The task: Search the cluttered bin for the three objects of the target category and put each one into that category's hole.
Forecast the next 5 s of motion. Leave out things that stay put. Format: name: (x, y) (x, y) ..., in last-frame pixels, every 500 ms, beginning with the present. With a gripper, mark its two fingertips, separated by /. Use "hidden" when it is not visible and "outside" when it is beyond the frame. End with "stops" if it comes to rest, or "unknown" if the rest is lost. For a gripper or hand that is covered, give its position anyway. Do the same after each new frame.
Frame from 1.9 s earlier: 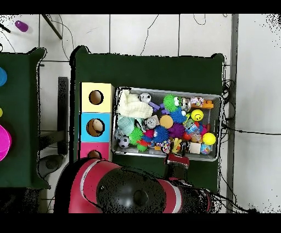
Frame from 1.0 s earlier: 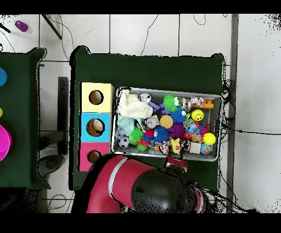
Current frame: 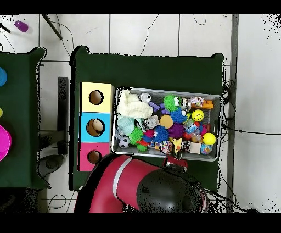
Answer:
yellow plush toy: (177, 146) (176, 145) (175, 145) (175, 145) (176, 145) (176, 145) (176, 146) (177, 149) (178, 150) (174, 149) (166, 148)
gripper: (177, 148)/(178, 148) (177, 148)/(178, 148) (175, 148)/(175, 149) (176, 149)/(177, 149) (177, 147)/(177, 148) (177, 148)/(177, 148) (177, 150)/(177, 150) (177, 153)/(178, 153) (179, 155)/(180, 155) (174, 153)/(175, 153) (165, 152)/(166, 152)

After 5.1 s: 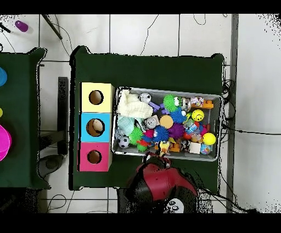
yellow plush toy: (164, 149) (161, 150) (156, 157) (150, 163) hidden hidden hidden hidden hidden hidden hidden
gripper: (165, 152)/(165, 152) (159, 153)/(160, 154) (154, 160)/(155, 160) (149, 168)/(149, 169) (140, 168)/(141, 169) (132, 167)/(132, 168) (126, 167)/(126, 167) (122, 171)/(123, 172) (123, 171)/(123, 171) (117, 170)/(117, 170) (115, 165)/(115, 166)

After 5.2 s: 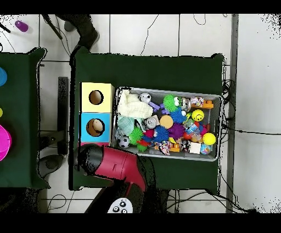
yellow plush toy: hidden hidden hidden hidden hidden hidden (86, 159) (91, 164) (97, 164) stops
gripper: (115, 164)/(115, 165) (115, 165)/(115, 165) (113, 165)/(114, 166) (108, 160)/(108, 160) (99, 152)/(99, 153) (87, 154)/(87, 154) (83, 162)/(83, 163) (88, 168)/(89, 169) (94, 167)/(94, 168) stops

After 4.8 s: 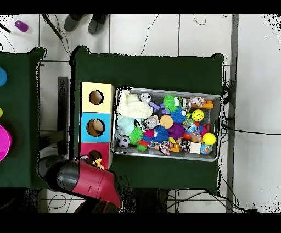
yellow plush toy: (99, 164) (98, 164) (98, 157) (97, 157) (97, 157) (97, 156) (97, 156) (97, 155) hidden hidden hidden
gripper: (95, 165)/(95, 166) (94, 163)/(95, 164) (100, 153)/(100, 153) (103, 151)/(103, 152) (104, 155)/(104, 155) (100, 150)/(105, 155) (99, 150)/(105, 155) (99, 151)/(104, 156) (98, 152)/(103, 157) (102, 154)/(103, 155) (102, 155)/(102, 155)

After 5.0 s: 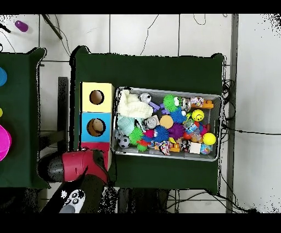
gripper: (102, 155)/(102, 155) (102, 155)/(102, 155) (99, 153)/(103, 157) (107, 151)/(113, 157) (112, 149)/(119, 156) (123, 146)/(131, 152) (131, 139)/(138, 143) (130, 133)/(138, 137) (138, 127)/(146, 131) (160, 123)/(169, 127) (166, 126)/(174, 130)

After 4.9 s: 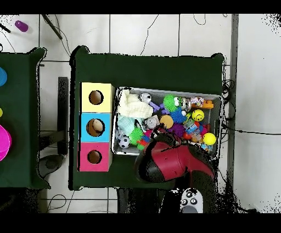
gripper: (168, 125)/(176, 130) (153, 123)/(162, 126) (148, 121)/(157, 124) (154, 122)/(163, 125) (157, 120)/(166, 121) (160, 108)/(169, 109) (181, 113)/(191, 116) (191, 126)/(202, 128) (161, 122)/(171, 123) (150, 118)/(161, 119) (167, 114)/(177, 117)

